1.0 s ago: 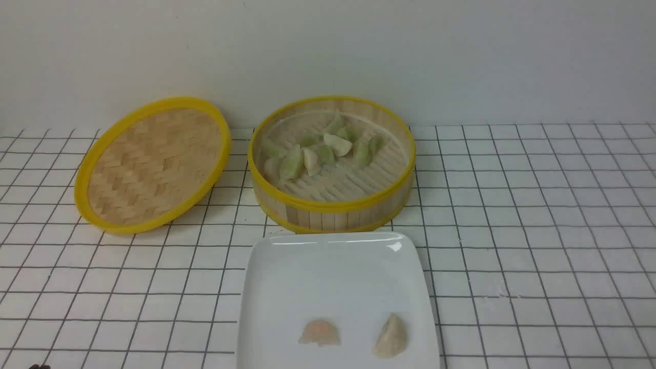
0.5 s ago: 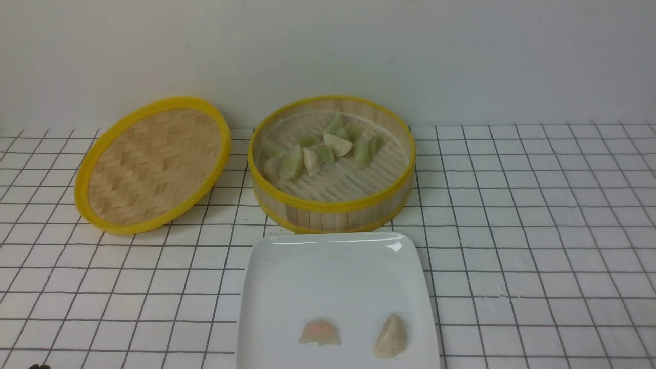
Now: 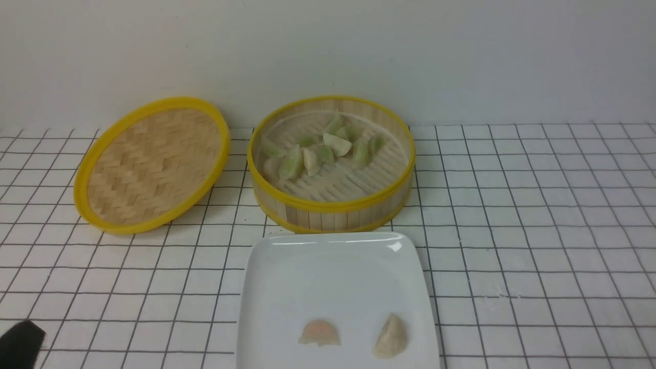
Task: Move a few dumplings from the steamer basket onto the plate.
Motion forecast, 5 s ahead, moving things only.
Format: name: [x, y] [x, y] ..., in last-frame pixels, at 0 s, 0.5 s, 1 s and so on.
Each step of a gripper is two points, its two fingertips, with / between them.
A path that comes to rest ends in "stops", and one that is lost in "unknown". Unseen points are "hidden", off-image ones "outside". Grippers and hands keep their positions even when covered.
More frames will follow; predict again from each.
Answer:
green dumpling: [292, 163] [292, 163] [292, 163] [292, 163] [292, 163] [293, 168] [282, 160] [288, 205] [317, 261] [339, 287] [334, 286]
robot's left gripper: [41, 336]/[41, 336] outside [186, 148]/[186, 148] [270, 116]/[270, 116] [286, 142]/[303, 151] [293, 156]/[310, 166] [290, 144]/[302, 150] [289, 118]/[305, 123] [328, 265]/[342, 273] [329, 231]/[352, 244] [217, 35]/[217, 35]

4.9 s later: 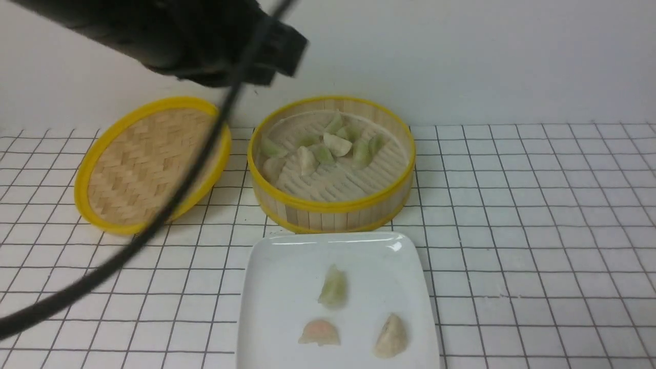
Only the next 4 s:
robot's left gripper: [265, 68]/[265, 68] outside outside [23, 350]/[23, 350] outside stops

